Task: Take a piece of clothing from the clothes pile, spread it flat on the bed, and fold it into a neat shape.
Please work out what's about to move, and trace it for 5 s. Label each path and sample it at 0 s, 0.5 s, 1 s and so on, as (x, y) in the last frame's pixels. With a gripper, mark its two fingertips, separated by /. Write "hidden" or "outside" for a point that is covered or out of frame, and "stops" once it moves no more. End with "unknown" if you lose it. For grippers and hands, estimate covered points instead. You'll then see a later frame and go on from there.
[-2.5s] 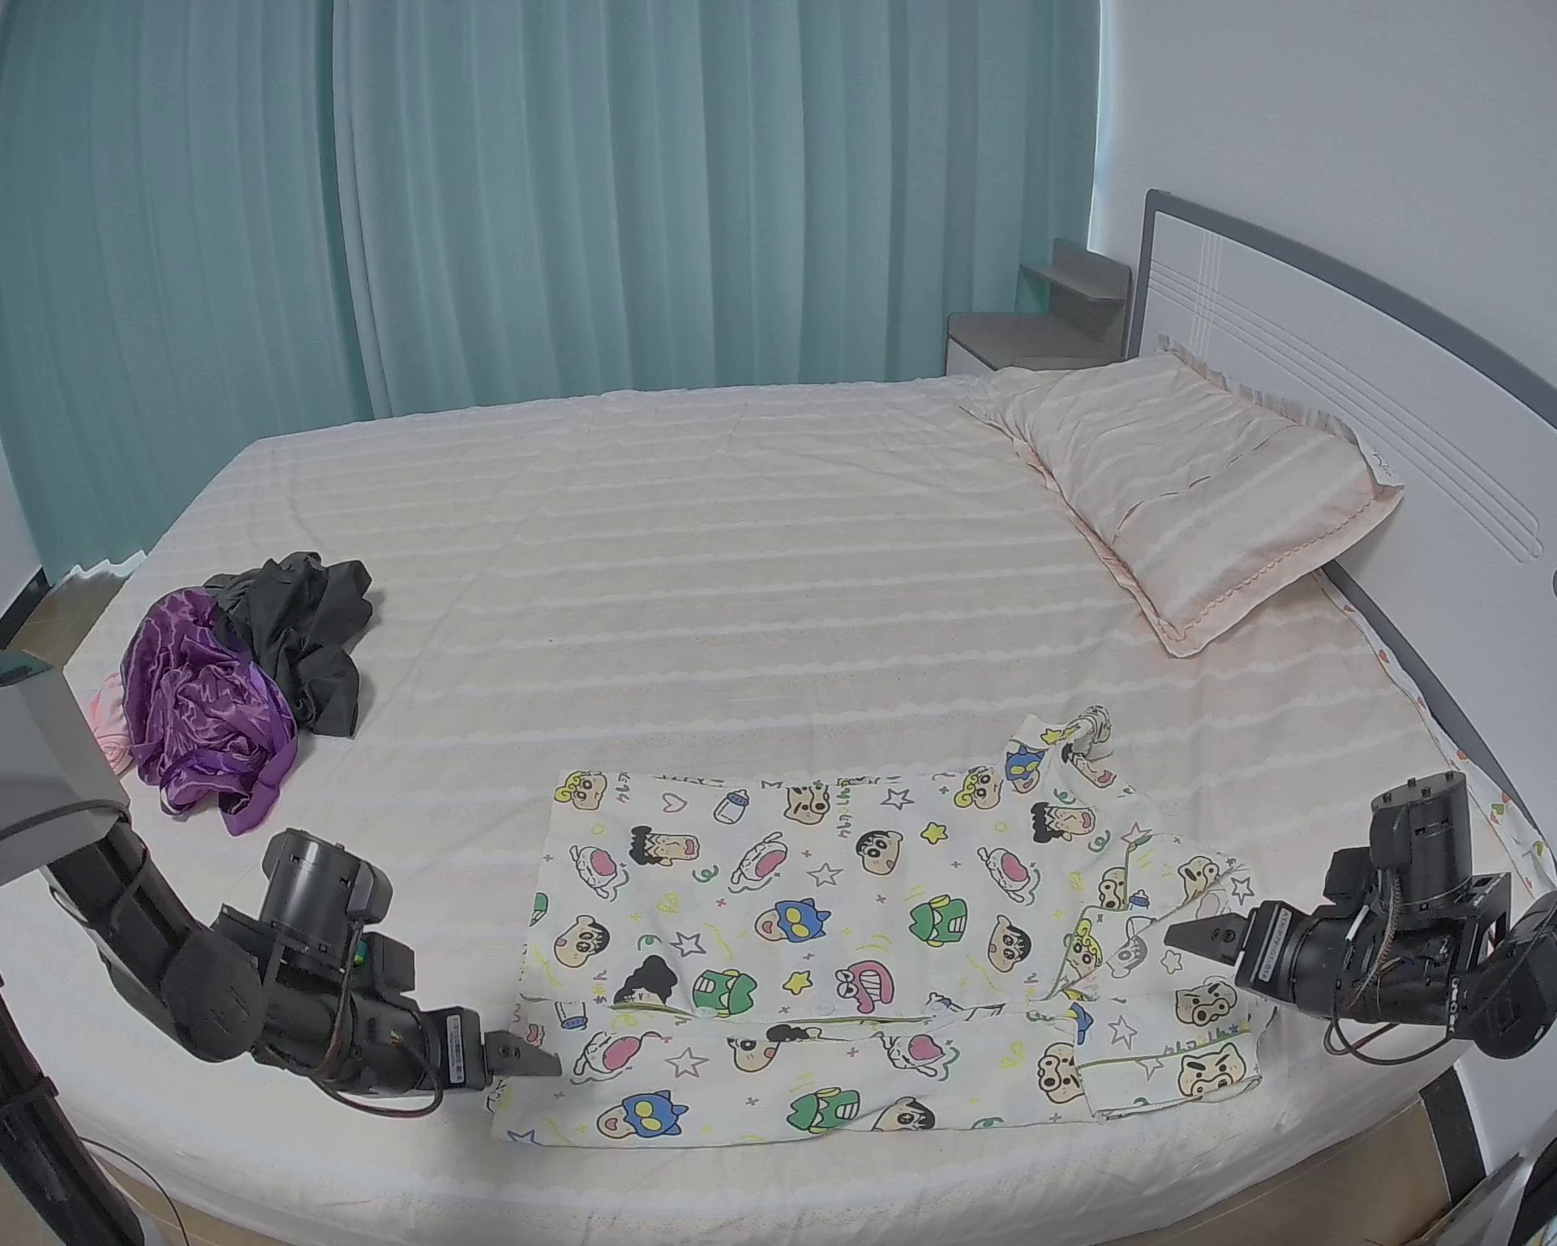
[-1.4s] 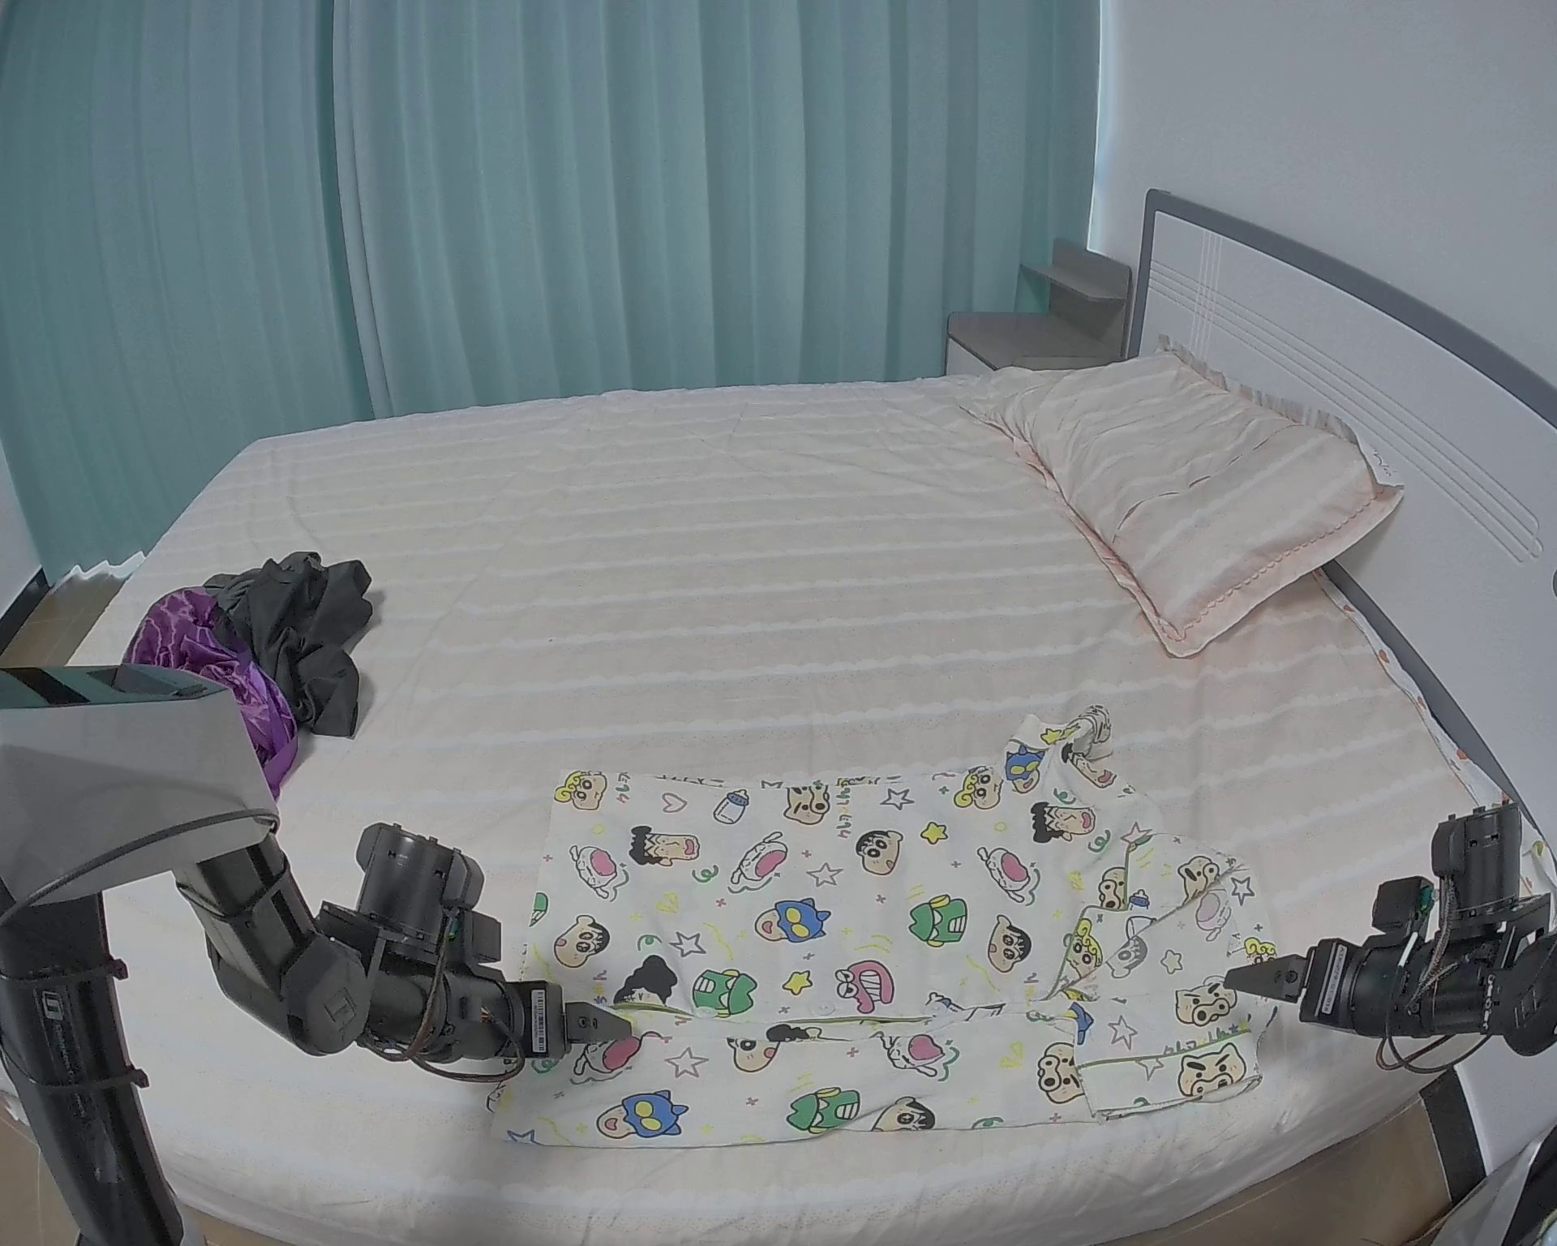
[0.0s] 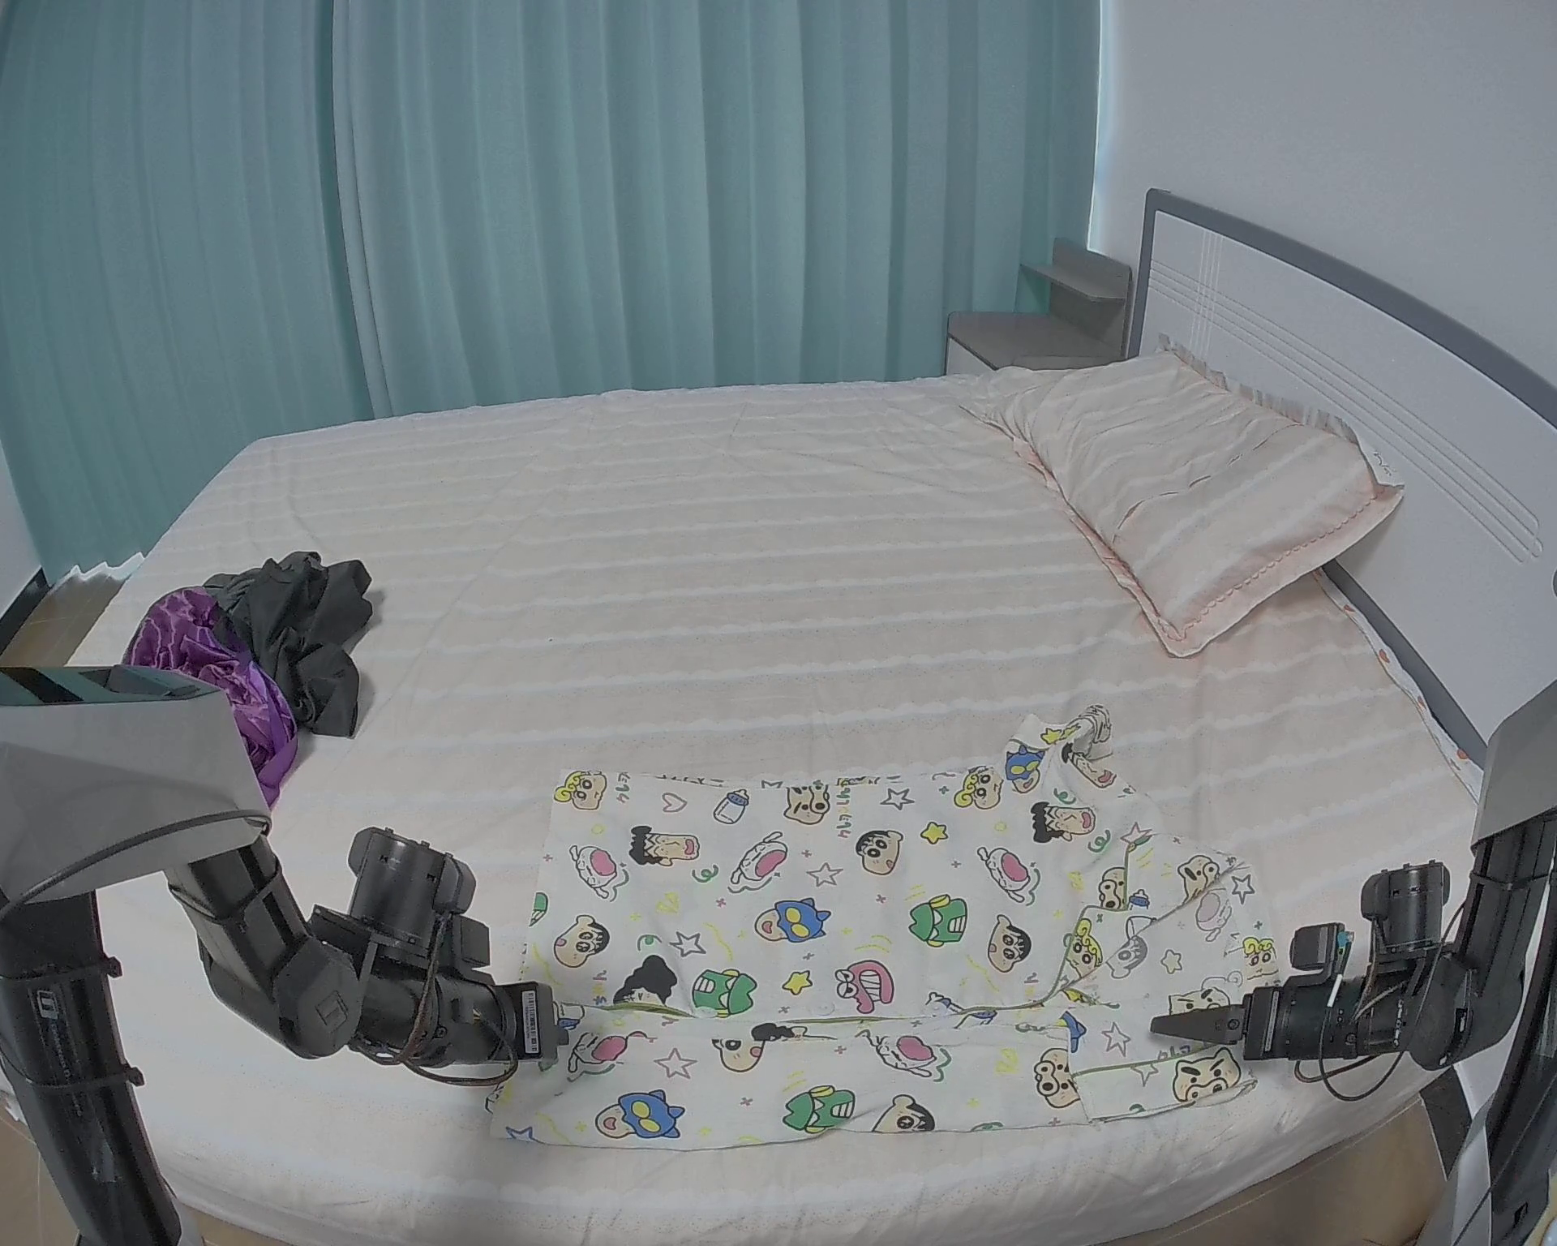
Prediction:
robot's left gripper: (561, 1037)/(565, 1036) (560, 1039)/(564, 1038) (541, 1036)/(545, 1036) (533, 1023)/(537, 1022) (533, 1013)/(537, 1012) (533, 1008)/(537, 1007) (492, 1018)/(581, 982) (453, 1009)/(537, 951) (452, 1009)/(534, 949) (458, 1013)/(539, 953) (461, 1018)/(541, 958)
robot's right gripper: (1154, 1024)/(1207, 1025) (1176, 1017)/(1179, 1017) (1184, 981)/(1187, 981) (1179, 944)/(1183, 944) (1168, 936)/(1172, 936) (1165, 927)/(1169, 926) (1141, 917)/(1198, 917) (1201, 881)/(1257, 896) (1190, 877)/(1249, 893) (1168, 816)/(1214, 859) (1171, 780)/(1216, 846)

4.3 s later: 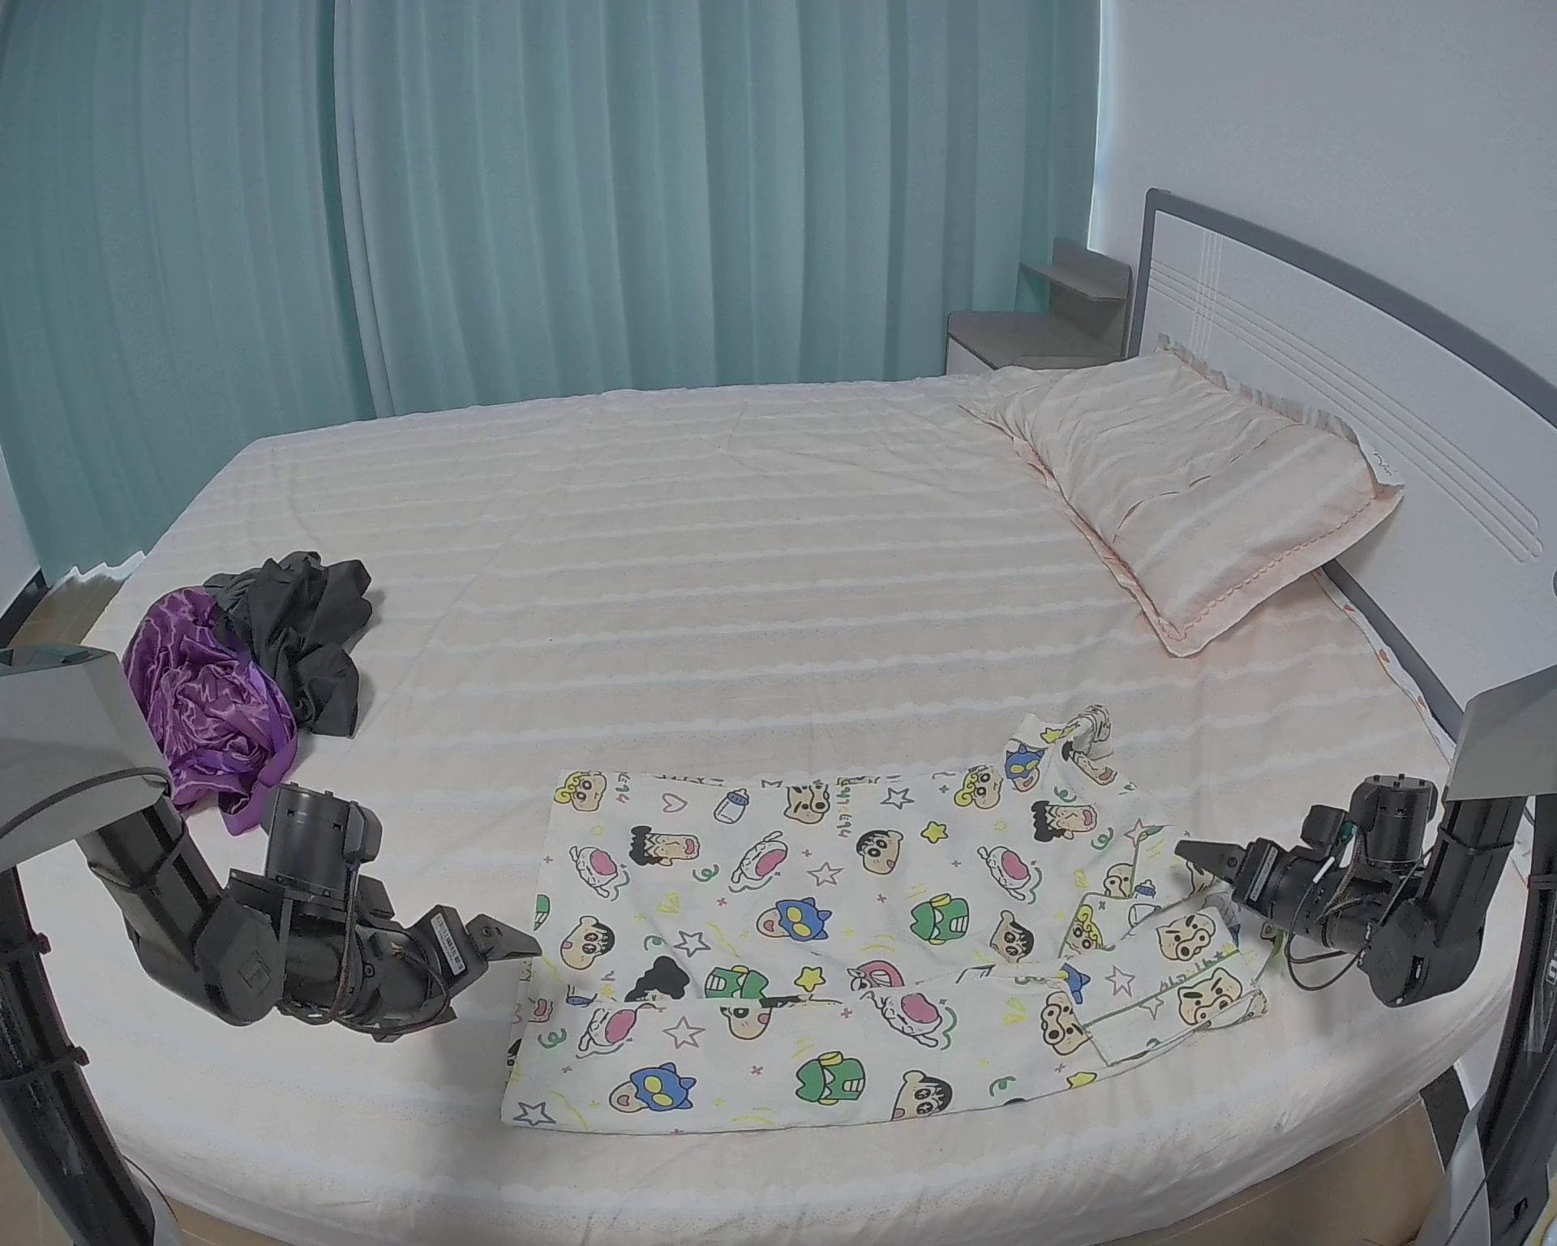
robot's left gripper: (455, 1011)/(536, 951) (460, 1016)/(541, 955) (462, 1020)/(542, 960) (525, 1018)/(615, 959) (558, 1036)/(668, 1004) (552, 1053)/(668, 1037) (545, 1067)/(662, 1056) stops
robot's right gripper: (1180, 844)/(1230, 877) (1160, 803)/(1207, 859) (1182, 756)/(1226, 827) (1189, 780)/(1244, 843) (1191, 773)/(1246, 835) (1198, 753)/(1251, 817) (1227, 752)/(1276, 817) (1239, 750)/(1281, 816) (1250, 724)/(1288, 792) (1266, 706)/(1303, 775) (1268, 725)/(1309, 789)

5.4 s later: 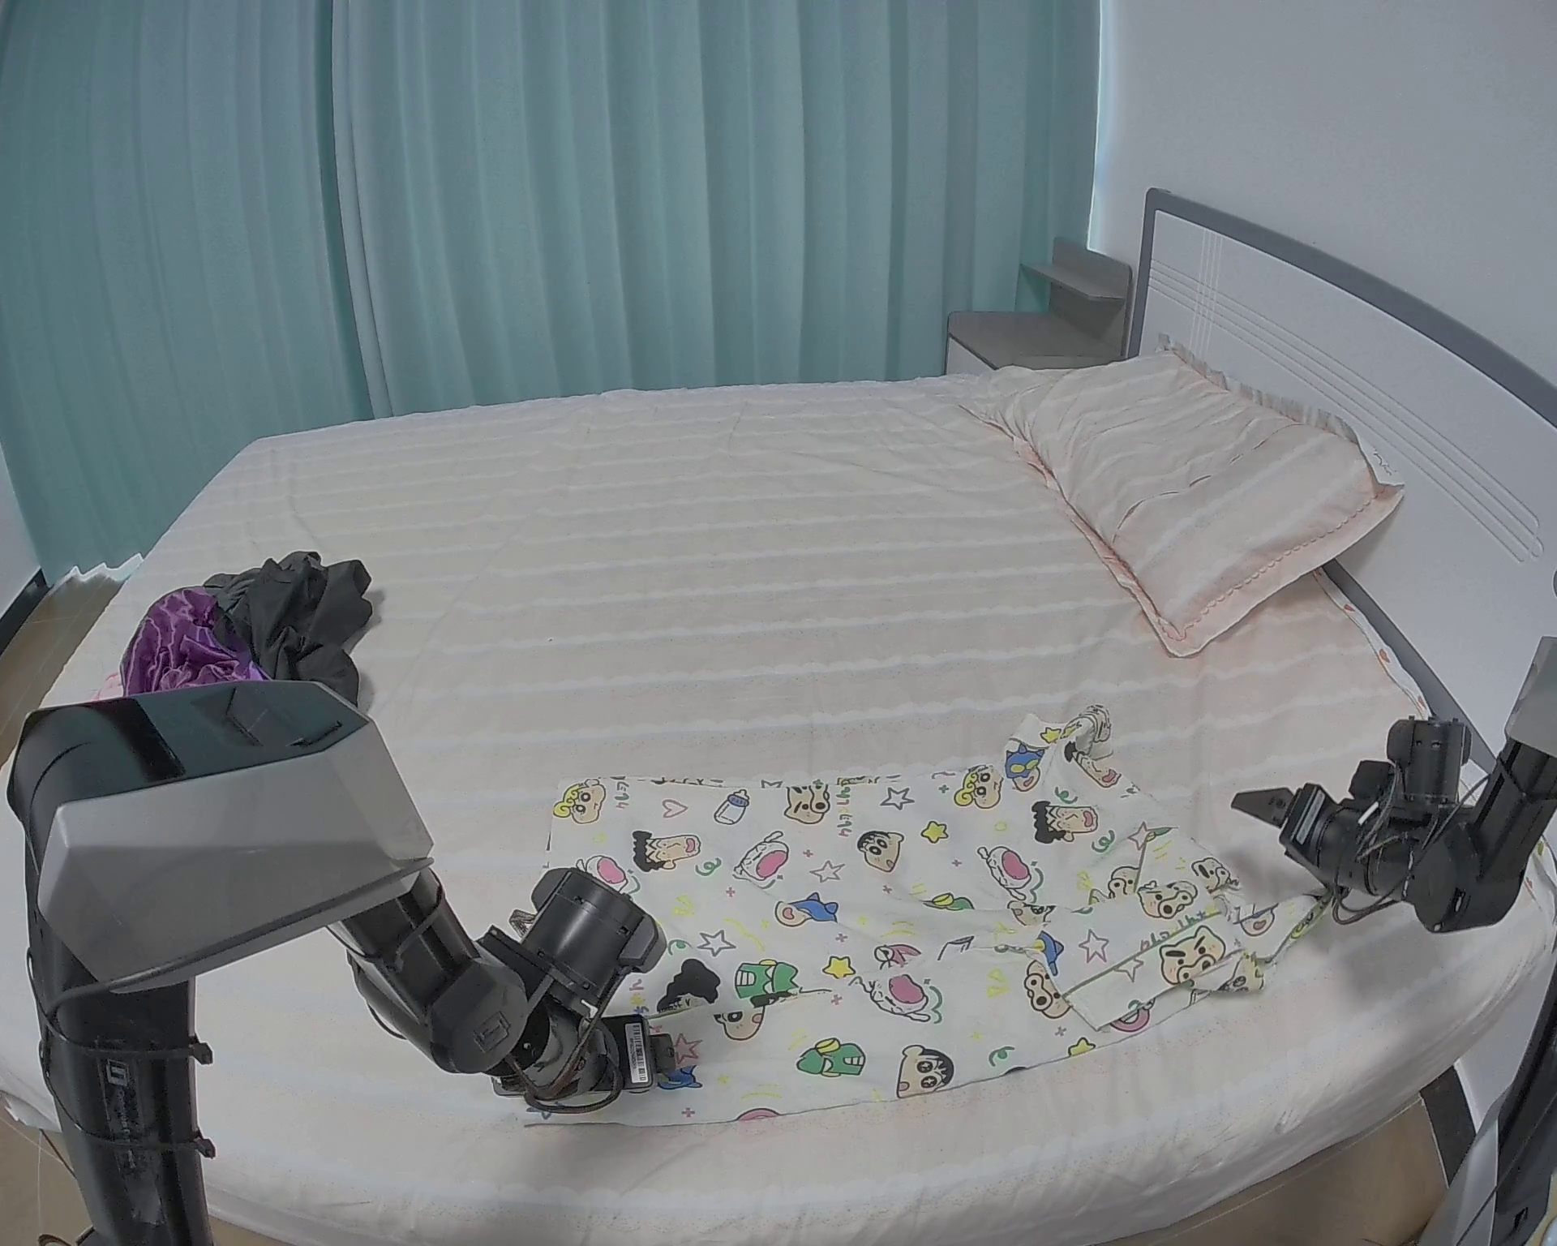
robot's right gripper: (1238, 806)/(1289, 853) (1193, 901)/(1258, 908) (1127, 868)/(1192, 881) (1101, 829)/(1157, 860) (1097, 772)/(1144, 818) (1210, 708)/(1247, 765) (1280, 725)/(1311, 783) (1305, 743)/(1335, 800) (1326, 743)/(1354, 801) (1336, 750)/(1362, 808) (1252, 819)/(1299, 850)

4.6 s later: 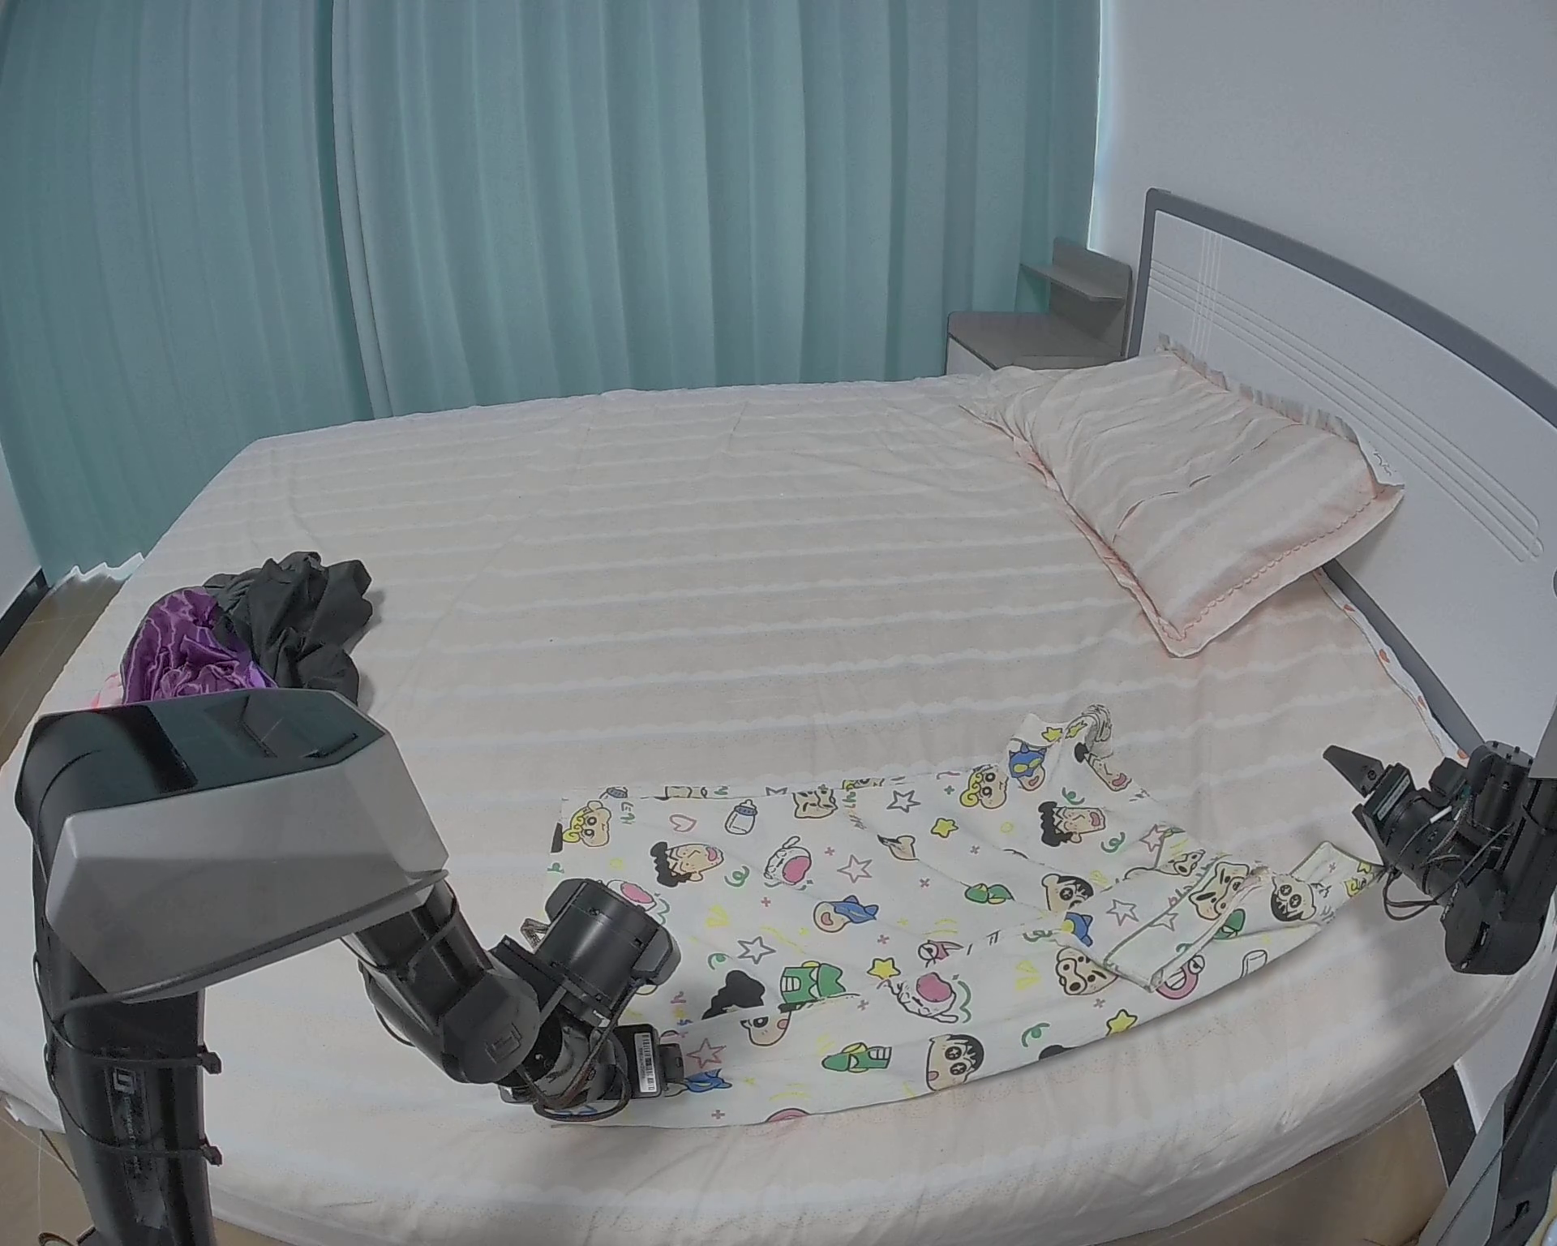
robot's left gripper: (545, 1078)/(666, 1072) (547, 1067)/(667, 1048) (496, 953)/(611, 898) (520, 920)/(619, 865) (524, 943)/(623, 892) (603, 979)/(719, 936) (653, 1014)/(773, 981) (631, 1028)/(753, 1025) (630, 984)/(755, 967) (627, 1048)/(755, 1040) (618, 1076)/(744, 1071)
robot's right gripper: (1333, 754)/(1360, 811) (1231, 834)/(1281, 860) (1177, 839)/(1232, 856) (1156, 825)/(1211, 844) (1166, 820)/(1221, 840) (1190, 835)/(1248, 857) (1235, 825)/(1284, 874) (1270, 825)/(1313, 882) (1274, 824)/(1318, 879) (1237, 869)/(1298, 896) (1171, 946)/(1238, 944)

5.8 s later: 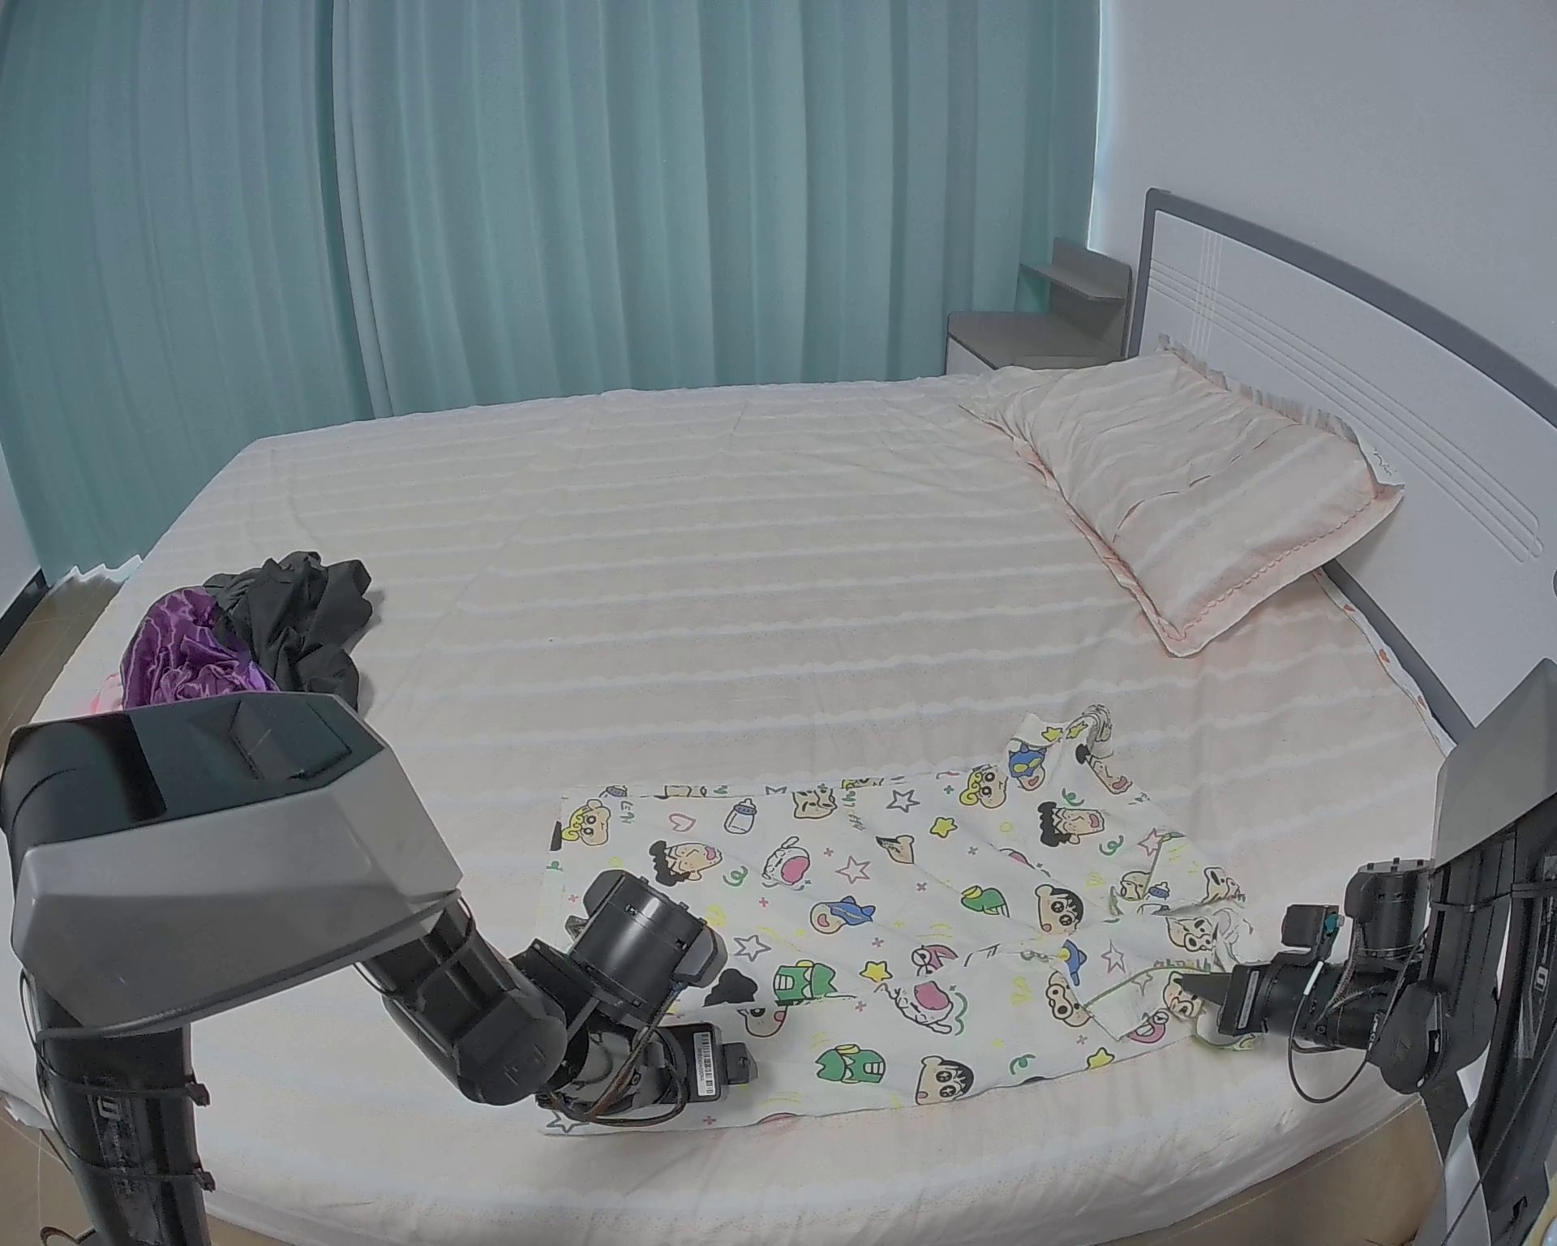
white cartoon-print shirt: (893, 942) (895, 944) (897, 944) (898, 944) (899, 944) (900, 944) (905, 1000) (859, 1003) stops
robot's left gripper: (621, 1079)/(746, 1070) (621, 1079)/(747, 1071) (621, 1080)/(747, 1072) (622, 1083)/(748, 1076) (612, 1054)/(736, 1029) (595, 968)/(708, 892) (598, 970)/(708, 889) (617, 999)/(731, 922) (473, 909)/(572, 839) (472, 852)/(559, 788) (492, 875)/(576, 820)
robot's right gripper: (1187, 979)/(1192, 979) (1229, 981)/(1231, 981) (1210, 972)/(1269, 974) (1285, 906)/(1336, 930) (1287, 878)/(1339, 899) (1242, 857)/(1296, 882) (1230, 865)/(1285, 889) (1220, 862)/(1276, 886) (1171, 845)/(1231, 869) (1153, 847)/(1217, 872) (1110, 845)/(1176, 871)

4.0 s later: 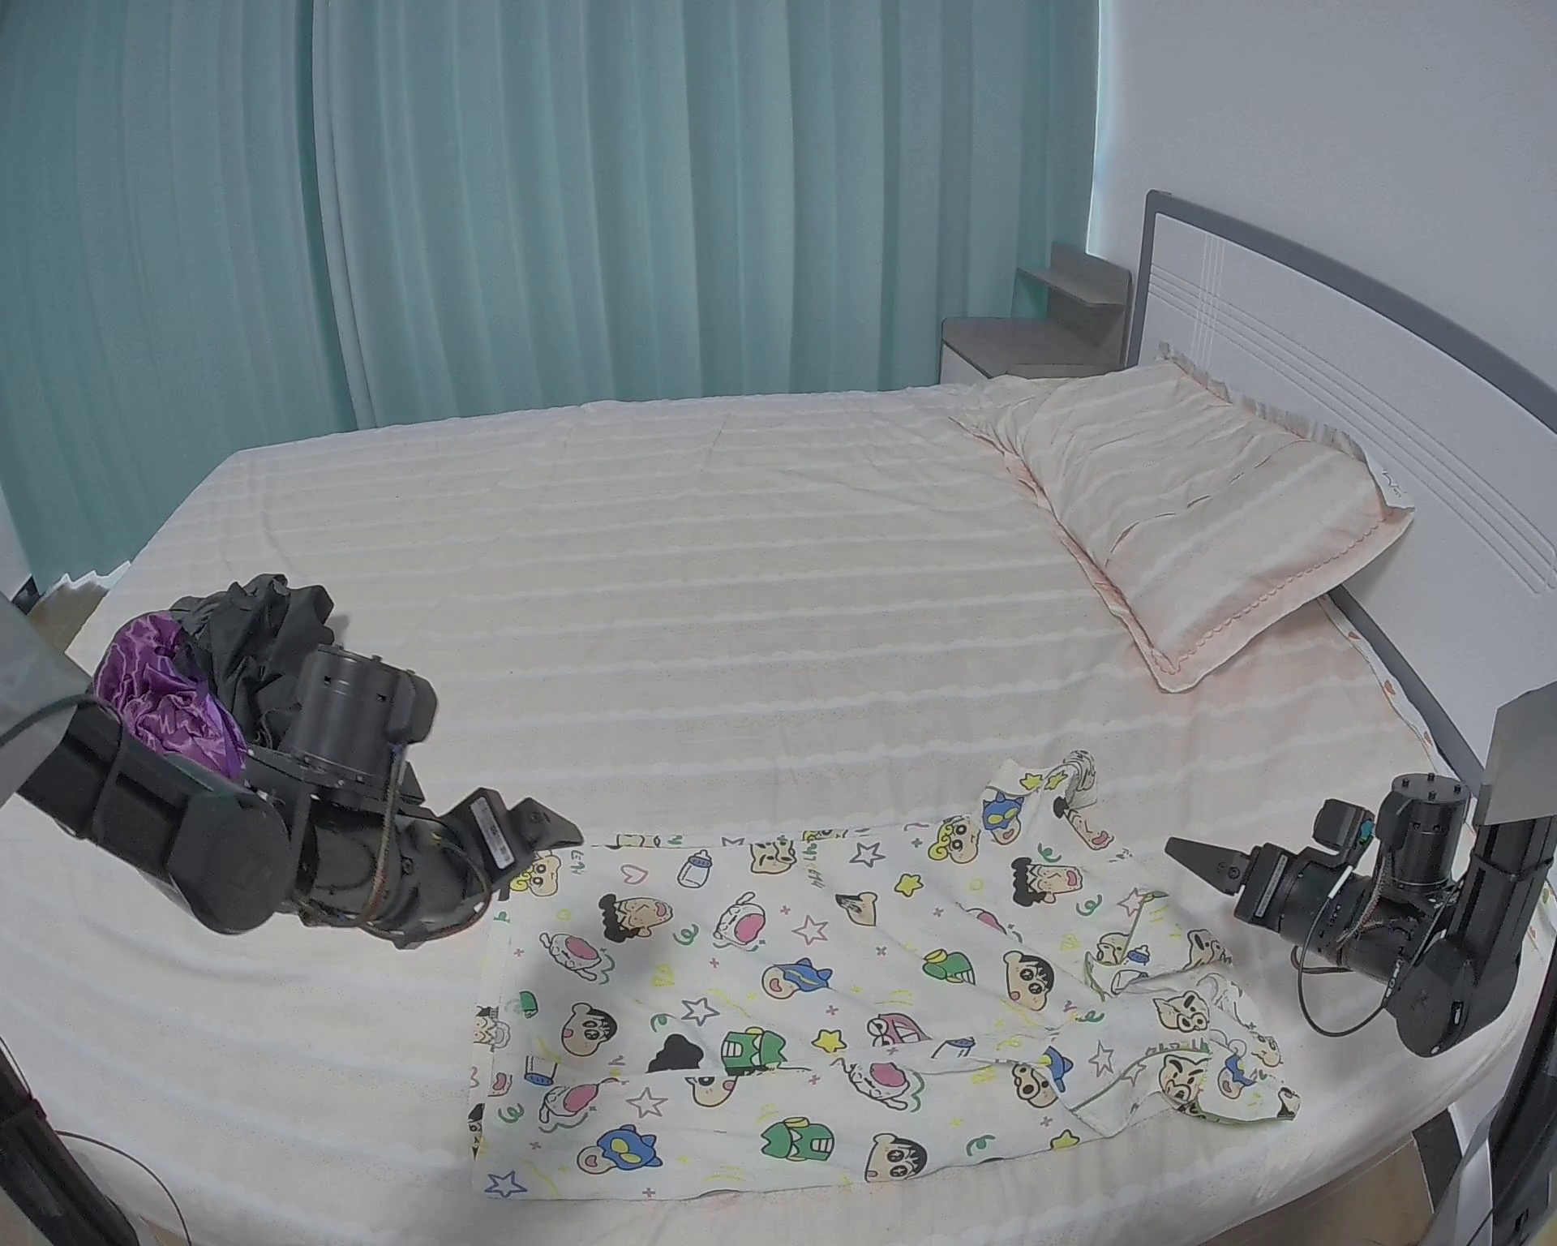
robot's left gripper: (473, 909)/(572, 839) (472, 852)/(559, 788) (492, 875)/(576, 820) (499, 879)/(584, 828) (501, 882)/(586, 834) (553, 859)/(556, 857) (538, 837)/(541, 834) (535, 838)/(538, 835) (536, 836)/(539, 833) (533, 799)/(536, 796) (541, 787)/(544, 784)
robot's right gripper: (1171, 845)/(1231, 869) (1153, 847)/(1217, 872) (1110, 845)/(1176, 871) (1086, 847)/(1152, 872) (1079, 838)/(1145, 864) (1061, 788)/(1128, 820) (1057, 778)/(1125, 811) (1007, 785)/(1074, 806) (1059, 790)/(1062, 792) (1075, 755)/(1077, 756) (1086, 744)/(1088, 745)

